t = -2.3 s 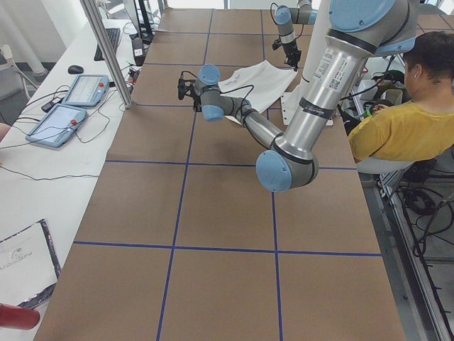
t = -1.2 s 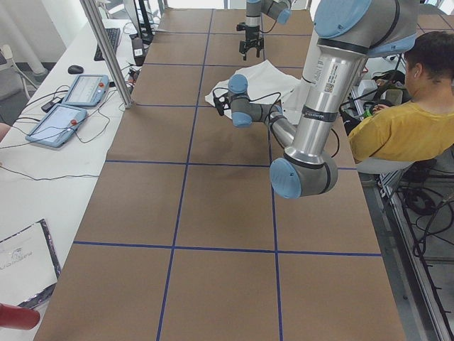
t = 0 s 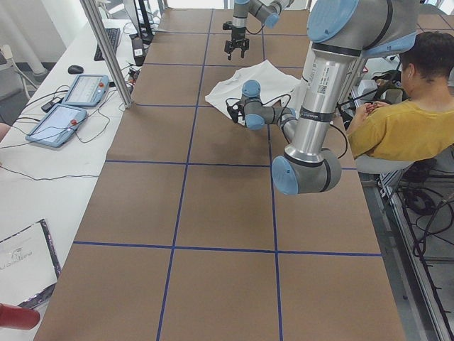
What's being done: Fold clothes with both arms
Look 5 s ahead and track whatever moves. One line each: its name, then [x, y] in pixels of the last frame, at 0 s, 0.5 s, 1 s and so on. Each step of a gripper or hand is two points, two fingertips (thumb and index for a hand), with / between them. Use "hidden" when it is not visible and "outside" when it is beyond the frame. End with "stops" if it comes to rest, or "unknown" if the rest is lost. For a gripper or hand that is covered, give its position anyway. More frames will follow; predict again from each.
white shirt: [253, 90] [246, 92] [237, 95] [226, 99] [214, 103] stops
human hand: [370, 109]/[375, 104] [369, 109]/[373, 103] [368, 109]/[372, 104] [369, 110]/[374, 105] [370, 111]/[377, 106] [370, 111]/[376, 106] [370, 110]/[375, 105] outside outside outside [381, 104]/[376, 102]
robot's left gripper: [247, 124]/[243, 118] [237, 121]/[237, 120] [199, 114]/[199, 114] [171, 111]/[171, 110] [163, 114]/[161, 107] stops
robot's right gripper: [230, 61]/[242, 58] [230, 61]/[242, 58] [230, 61]/[242, 59] [231, 62]/[243, 60] [234, 67]/[246, 65] [246, 81]/[254, 76] [253, 88]/[257, 79] [251, 89]/[254, 80] [250, 85]/[252, 75] [252, 81]/[255, 72] [248, 84]/[258, 78]

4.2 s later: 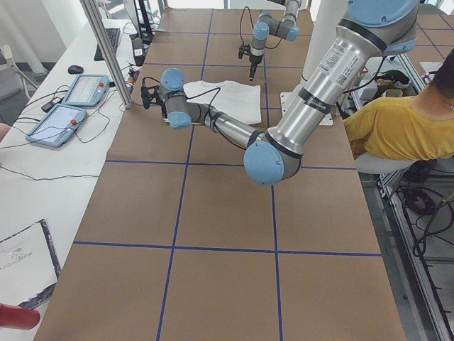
human hand: outside outside [381, 104]/[376, 102] [378, 107]/[377, 104] [374, 109]/[378, 106] [372, 111]/[377, 107] [369, 113]/[372, 107] [367, 114]/[367, 107] [364, 114]/[364, 107] stops
robot's left gripper: [164, 114]/[162, 105] [164, 114]/[162, 105] [163, 114]/[162, 105] [163, 114]/[162, 105] [163, 113]/[162, 104] [163, 113]/[162, 104] [189, 116]/[187, 107] [227, 115]/[223, 107] [250, 126]/[246, 117] [259, 127]/[254, 118] [263, 125]/[258, 117]
robot's right gripper: [251, 81]/[254, 71] [250, 82]/[257, 74] [247, 86]/[258, 82] [250, 89]/[261, 86] [252, 89]/[260, 88] stops

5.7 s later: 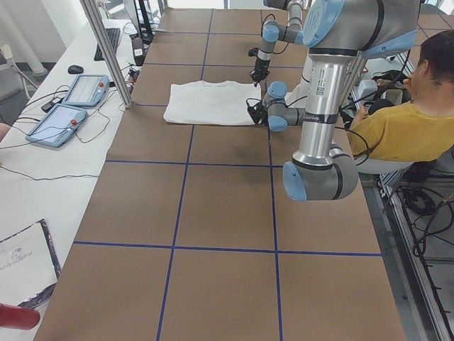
white shirt: [214, 103] [217, 102] [221, 101] [221, 100] [213, 100] [209, 100] [206, 100] stops
robot's left gripper: [262, 124]/[259, 119] [260, 117]/[260, 117] [269, 104]/[269, 104] [260, 93]/[260, 92] [225, 89]/[225, 89] [201, 94]/[200, 94] [189, 102]/[189, 102] [180, 111]/[179, 107] [171, 116]/[170, 103] [164, 134]/[167, 121] [151, 172]/[162, 156]
robot's right gripper: [256, 87]/[257, 86] [256, 86]/[257, 86] [264, 80]/[265, 80] [254, 69]/[255, 69] [228, 64]/[228, 64] [210, 67]/[210, 67] [195, 74]/[196, 74] [186, 80]/[191, 79] [178, 69]/[189, 66] [182, 50]/[191, 45] [194, 28]/[198, 23]

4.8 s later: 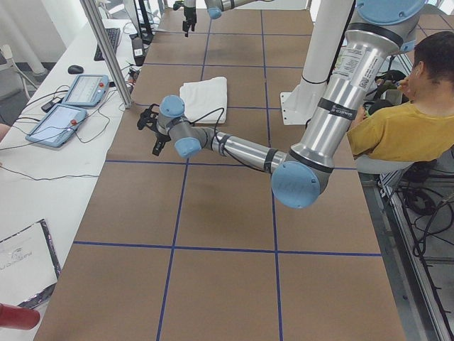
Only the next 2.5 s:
human hand: [362, 114]/[363, 107] outside [373, 109]/[379, 102] [373, 110]/[380, 104] stops
robot's left gripper: [157, 152]/[164, 139] [145, 194]/[160, 178] [151, 228]/[168, 208] [166, 234]/[181, 213] [170, 235]/[184, 213] [171, 233]/[185, 211]
robot's right gripper: [187, 38]/[193, 33] [201, 18]/[203, 12] [209, 8]/[211, 3] [217, 6]/[219, 1] stops

